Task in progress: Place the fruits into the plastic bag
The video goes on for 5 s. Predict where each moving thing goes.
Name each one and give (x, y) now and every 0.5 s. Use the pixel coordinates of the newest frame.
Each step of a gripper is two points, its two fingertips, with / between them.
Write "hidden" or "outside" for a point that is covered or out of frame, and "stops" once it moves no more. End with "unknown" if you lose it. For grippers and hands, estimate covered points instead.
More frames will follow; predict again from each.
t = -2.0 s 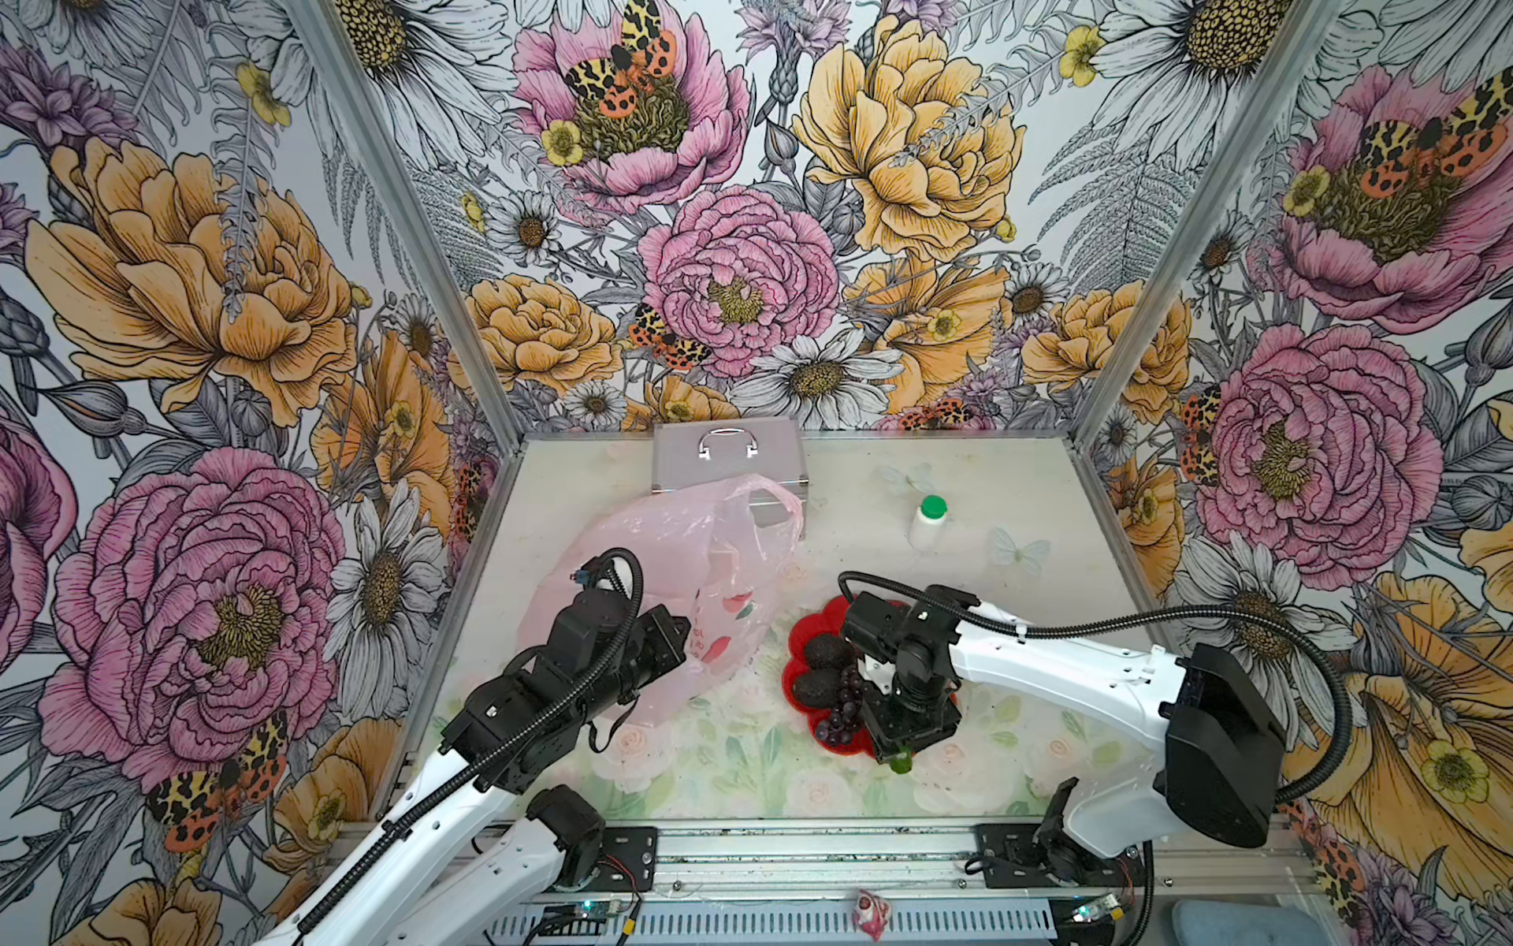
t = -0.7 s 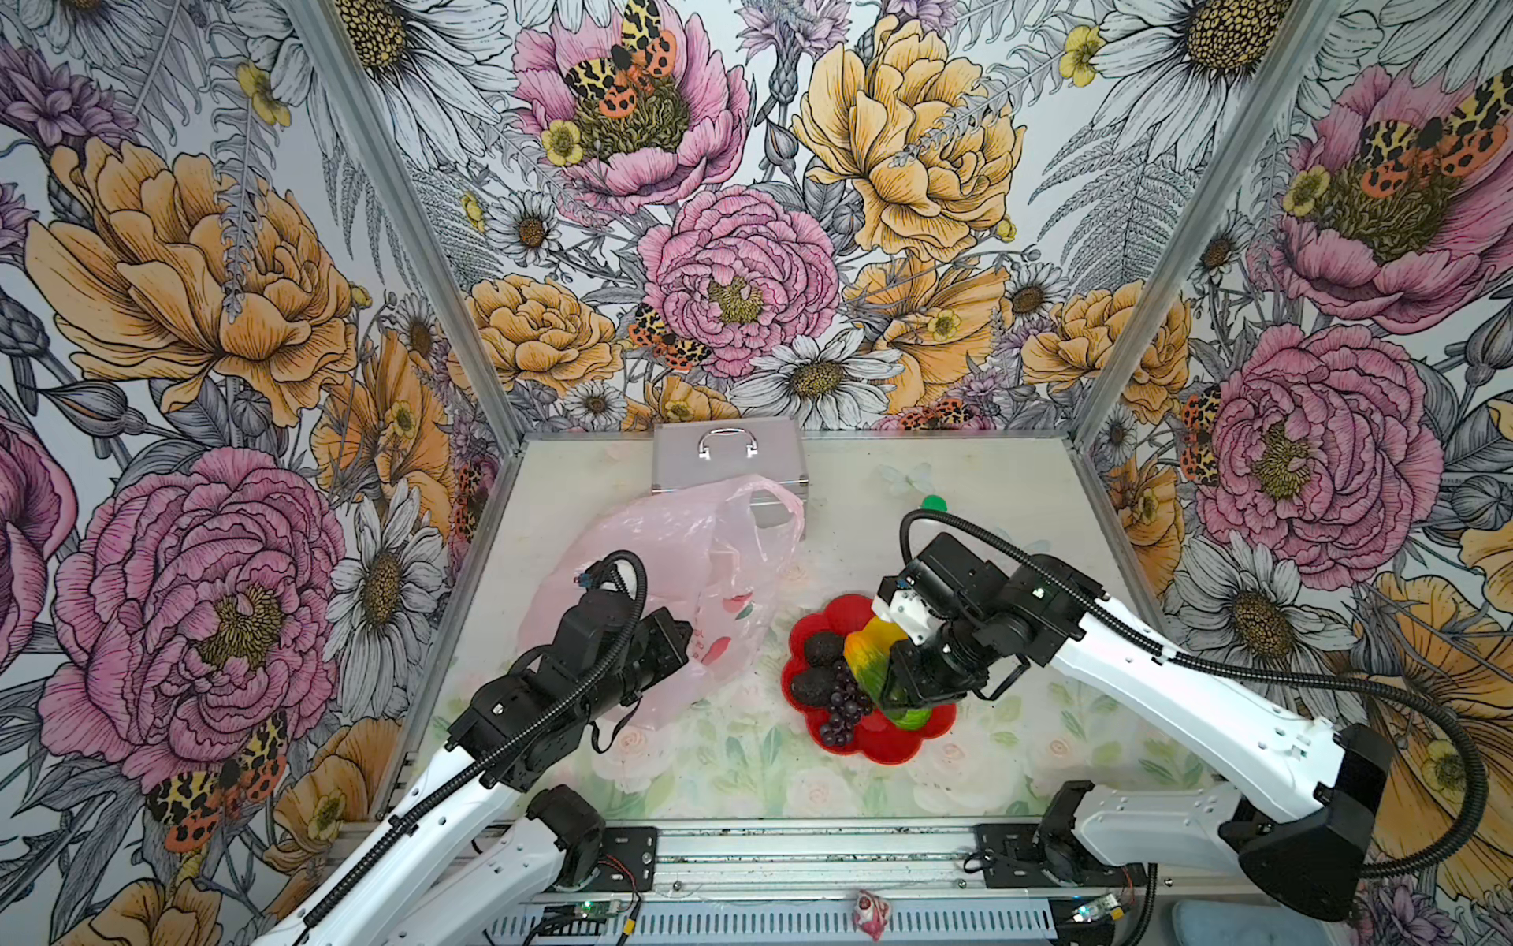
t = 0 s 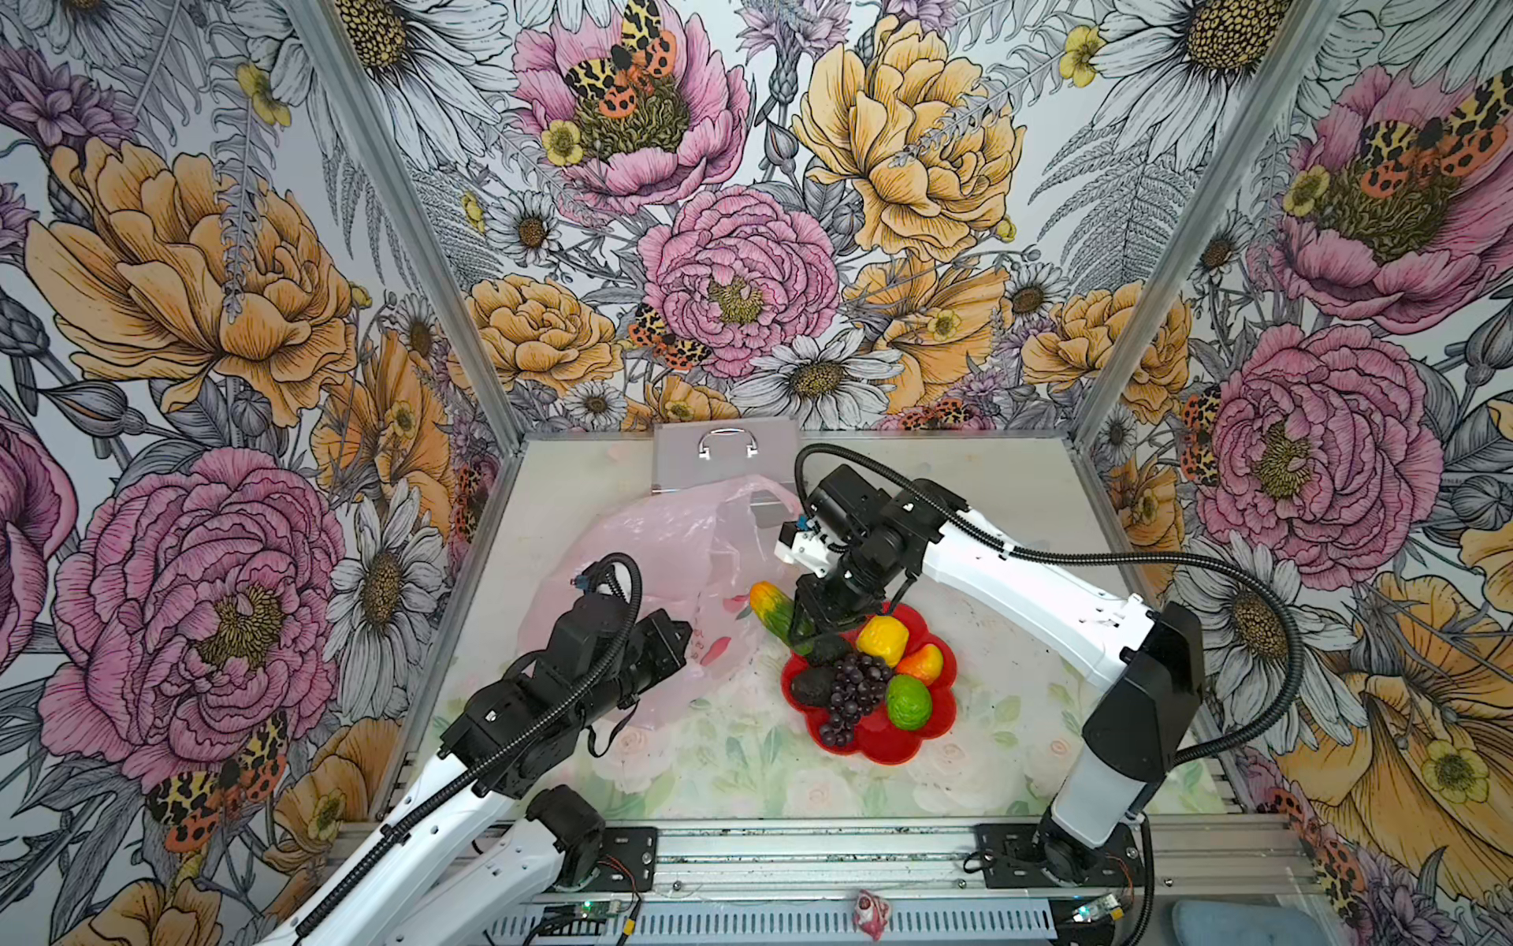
green and yellow mango: (778, 615) (733, 624) (701, 615) hidden hidden hidden hidden hidden hidden hidden hidden
robot's left gripper: (688, 629)/(690, 628) (692, 625)/(693, 624) (694, 622)/(695, 621) (701, 612)/(702, 611) (693, 605)/(694, 604) (687, 602)/(688, 601) (678, 600)/(680, 599) (693, 603)/(694, 602) stops
robot's right gripper: (792, 641)/(805, 637) (747, 645)/(759, 642) (701, 628)/(713, 625) (660, 619)/(672, 618) (627, 605)/(652, 606) (630, 608)/(660, 608) (675, 594)/(709, 591) (861, 627)/(902, 629) (896, 688)/(939, 681) (888, 708)/(929, 693) (890, 709)/(929, 693)

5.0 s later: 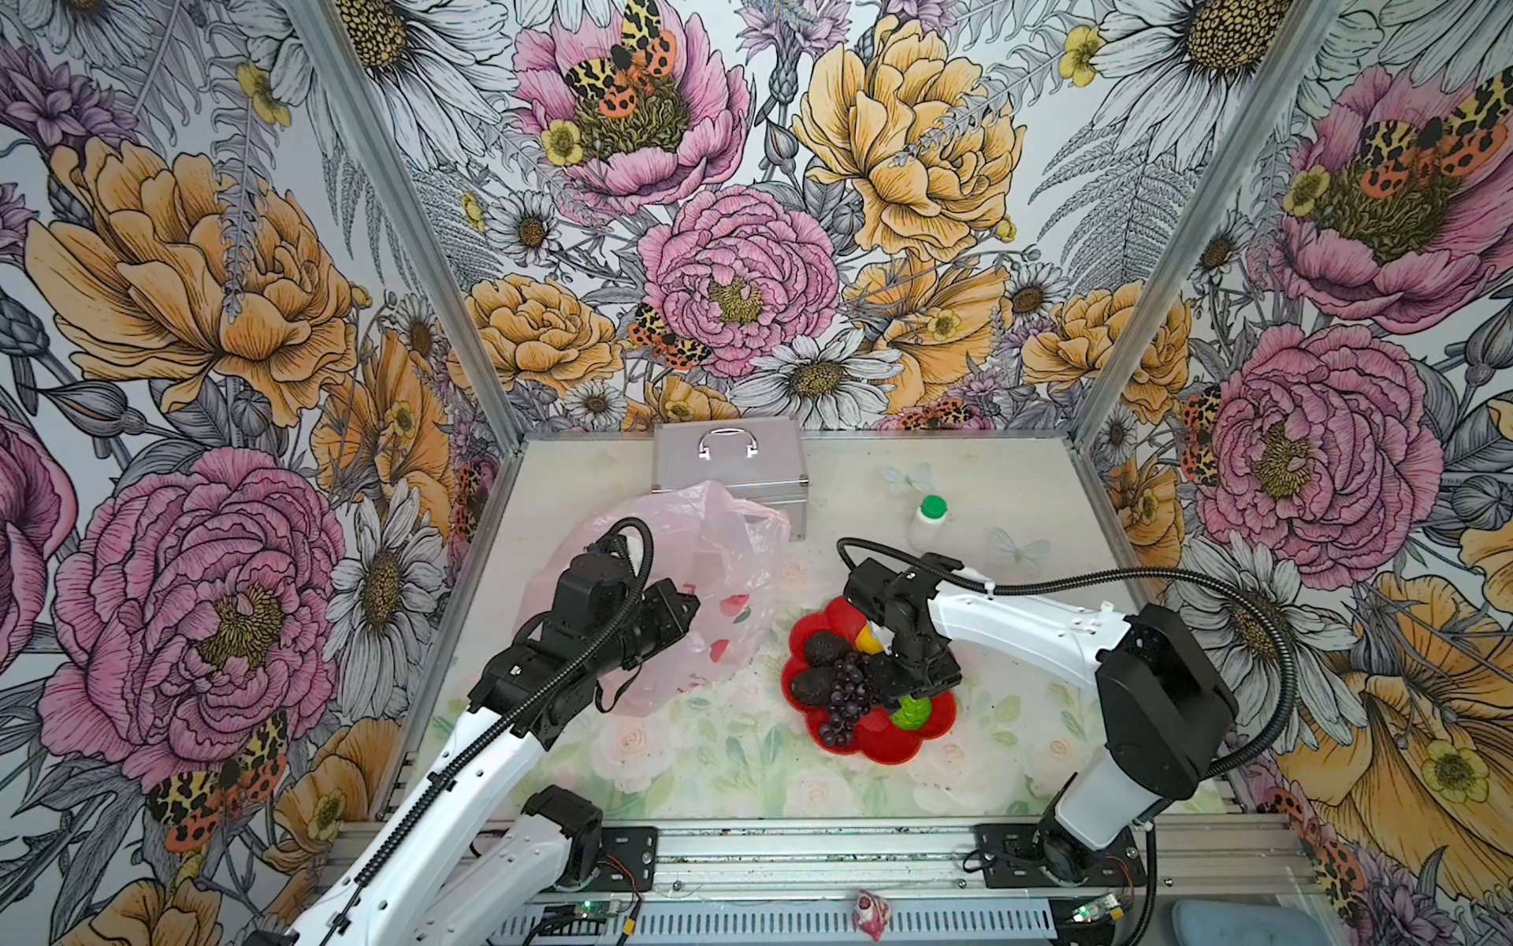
round green fruit: (908, 702) (910, 698) (912, 655) (894, 587) (869, 542) (809, 533) (728, 560) (694, 569) (743, 519) (745, 540) (714, 582)
robot's right gripper: (890, 709)/(929, 693) (896, 699)/(930, 689) (900, 649)/(933, 654) (890, 578)/(912, 598) (874, 530)/(883, 559) (804, 525)/(812, 554) (720, 544)/(732, 570) (671, 564)/(685, 589) (733, 525)/(747, 546) (746, 521)/(757, 538) (713, 586)/(731, 600)

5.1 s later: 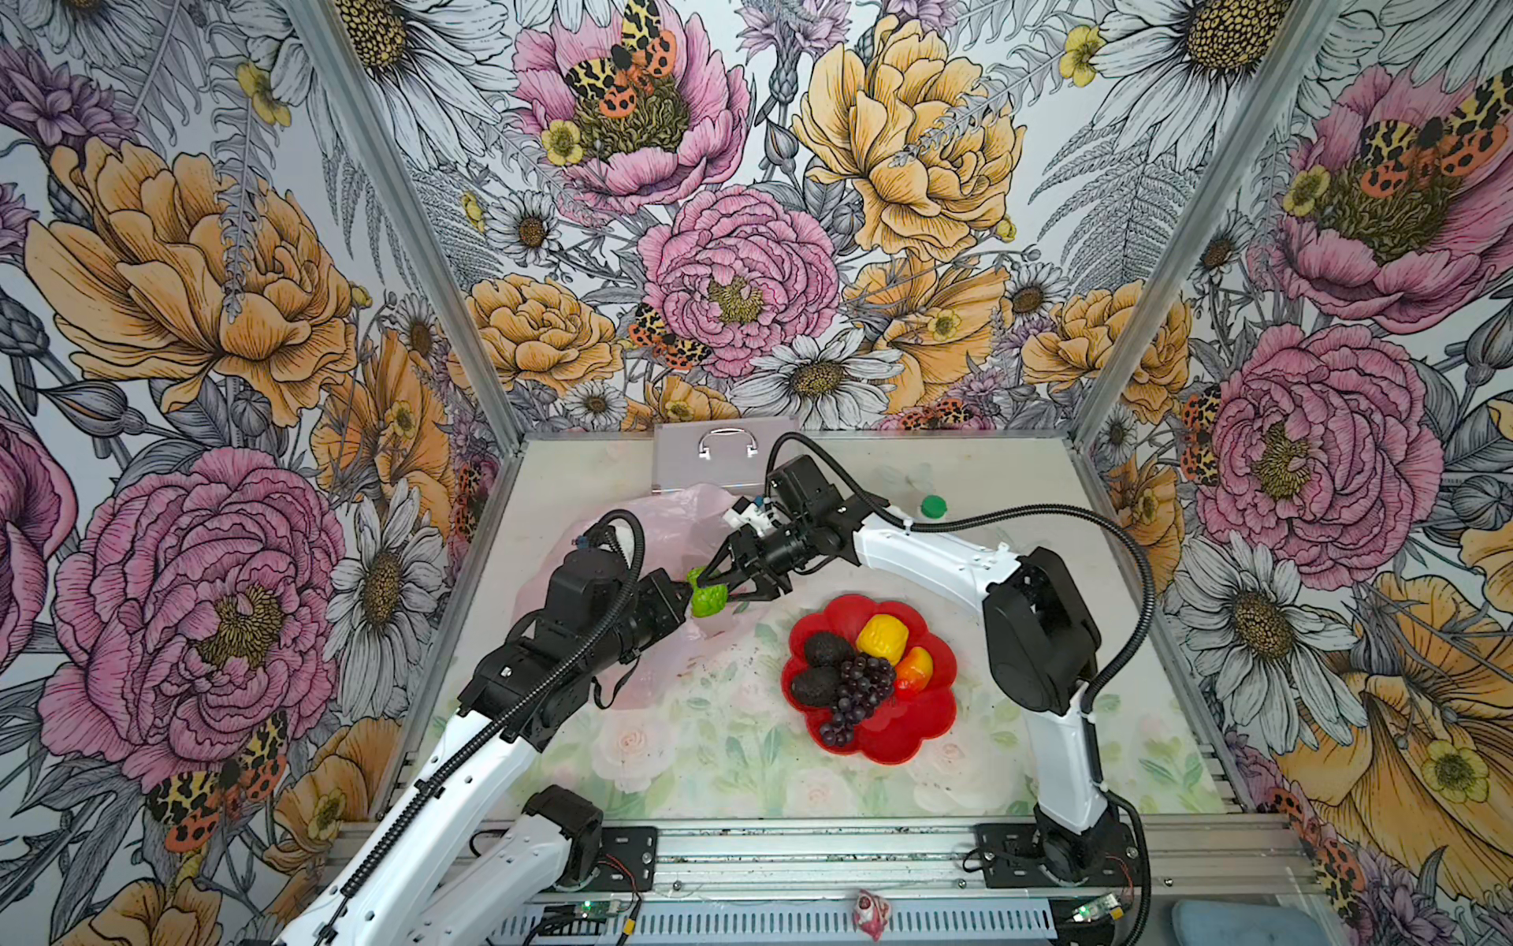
yellow fruit: (882, 639) (882, 639) (882, 639) (882, 639) (882, 639) (882, 639) (882, 639) (882, 639) (882, 634) (883, 626) (844, 572)
robot's right gripper: (699, 585)/(717, 599) (617, 611)/(639, 624) (615, 599)/(649, 621) (689, 566)/(722, 591) (829, 611)/(877, 619) (855, 639)/(916, 639) (849, 625)/(907, 627) (850, 626)/(903, 629) (857, 632)/(901, 634) (867, 606)/(904, 610) (843, 548)/(873, 565)

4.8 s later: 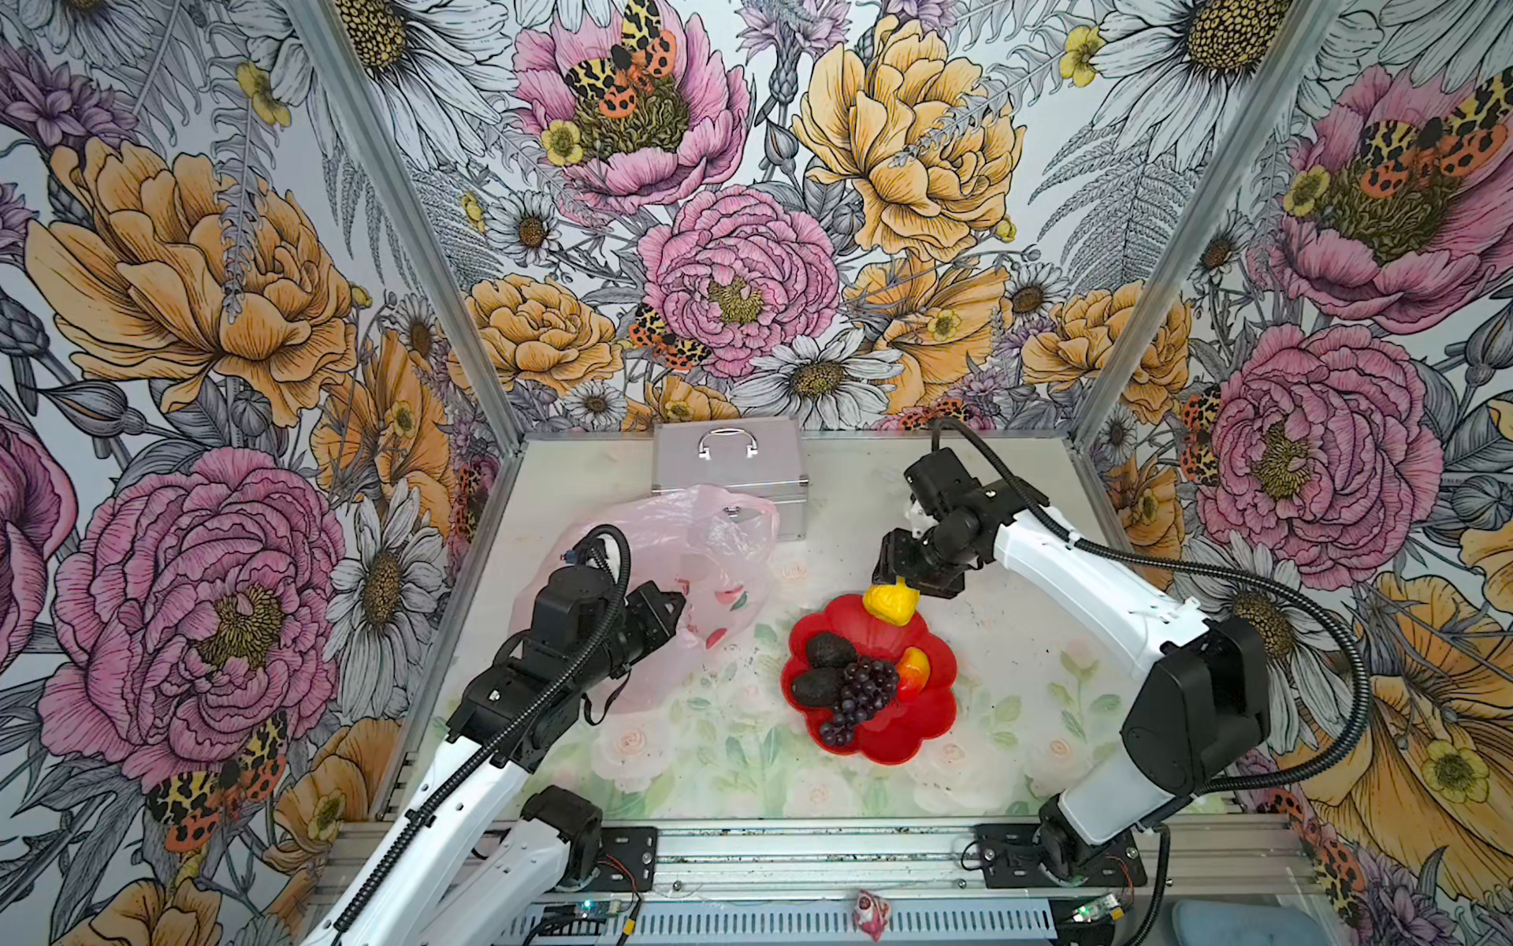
yellow fruit: (891, 601) (790, 539) hidden hidden hidden (678, 623) hidden hidden (676, 641) stops
robot's right gripper: (874, 580)/(910, 589) (780, 514)/(807, 533) (675, 561)/(702, 575) (619, 587)/(650, 603) (604, 589)/(641, 612) (607, 584)/(647, 609) (693, 537)/(732, 561) (787, 562)/(844, 568) (869, 645)/(930, 642) (851, 680)/(911, 677) (838, 694)/(897, 697)

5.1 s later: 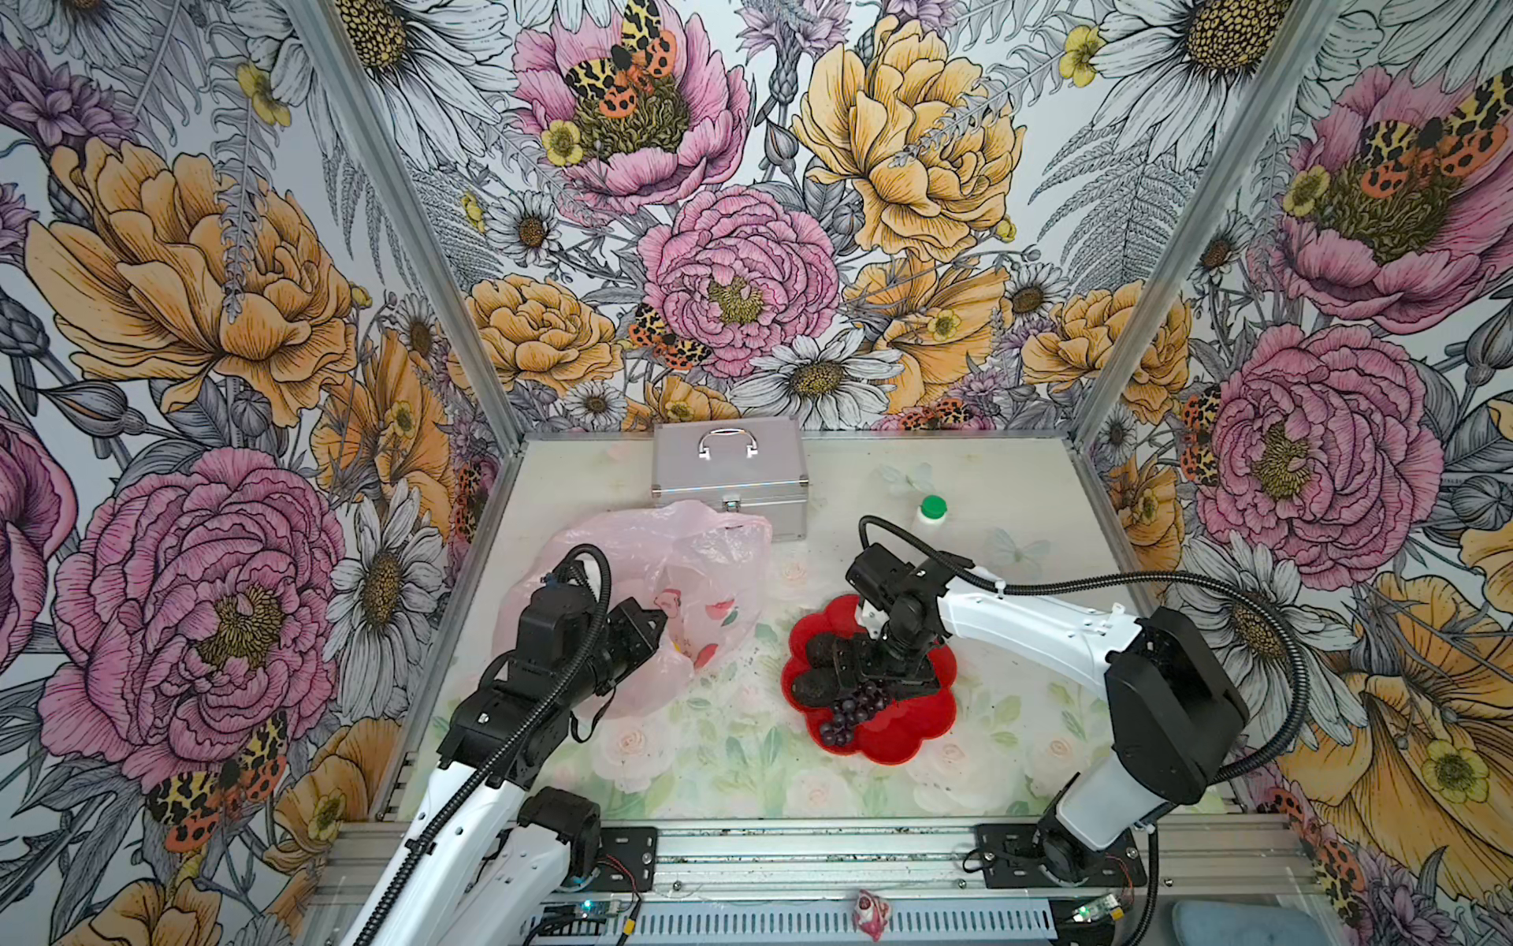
yellow fruit: (676, 641) (676, 641) (676, 641) (676, 641) hidden hidden hidden hidden hidden hidden (686, 589)
bunch of purple grapes: (858, 695) (860, 695) (865, 699) (886, 671) (868, 607) (807, 551) (710, 571) (683, 591) (679, 603) (676, 617) hidden
dark avocado: (816, 686) (816, 686) (826, 690) (844, 701) stops
robot's left gripper: (663, 617)/(664, 616) (664, 618)/(665, 617) (666, 621)/(667, 620) (664, 620)/(665, 619) (664, 620)/(666, 618) (664, 611)/(665, 610) (663, 611)/(664, 610) (657, 591)/(658, 590) (646, 566)/(648, 565) (668, 542)/(669, 541) (681, 546)/(682, 545)
robot's right gripper: (837, 694)/(895, 697) (845, 682)/(888, 687) (855, 687)/(881, 691) (873, 668)/(893, 673) (868, 623)/(887, 630) (805, 534)/(819, 545) (695, 563)/(711, 573) (662, 594)/(677, 604) (669, 618)/(685, 623) (656, 616)/(672, 619) (631, 553)/(652, 560)

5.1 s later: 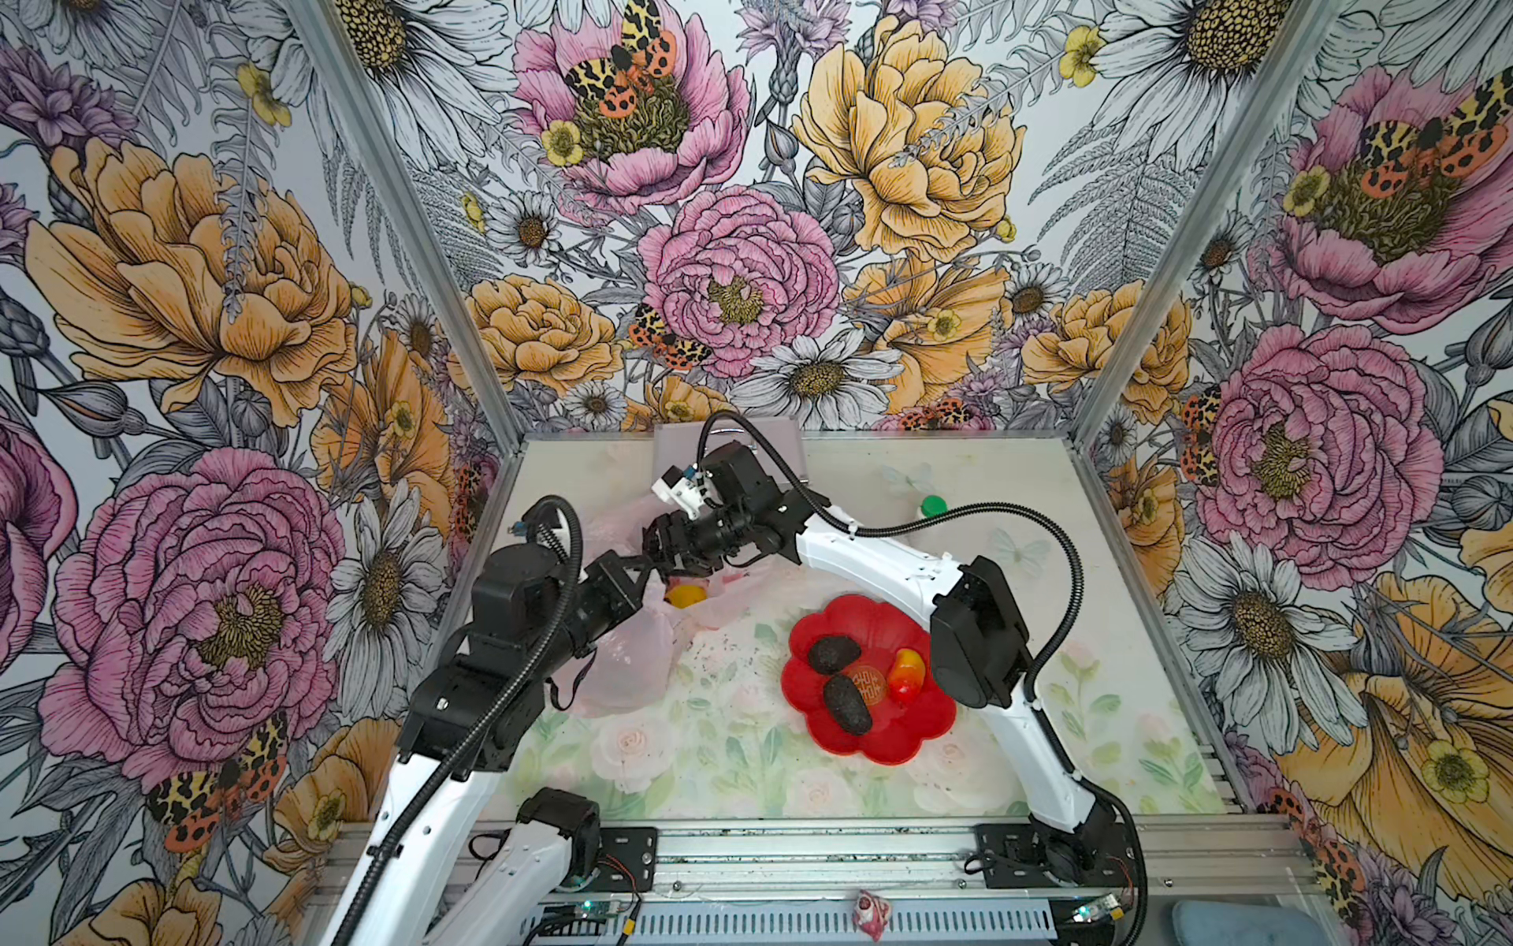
yellow fruit: (686, 589) (683, 608) stops
dark avocado: (846, 702) (846, 702) (846, 702) (846, 702) (846, 702) (846, 702) (846, 702) (846, 702) (846, 699) (846, 649) (813, 596)
robot's left gripper: (651, 562)/(652, 561) (614, 595)/(615, 594) (620, 604)/(621, 603) (623, 619)/(624, 618) stops
robot's right gripper: (625, 562)/(649, 571) (615, 568)/(650, 583) (712, 509)/(747, 523) (842, 622)/(896, 627) (829, 692)/(888, 676) (823, 703)/(878, 683) (826, 704)/(876, 684) (827, 708)/(869, 690) (837, 713)/(863, 703) (842, 669)/(868, 666) (745, 570)/(768, 575)

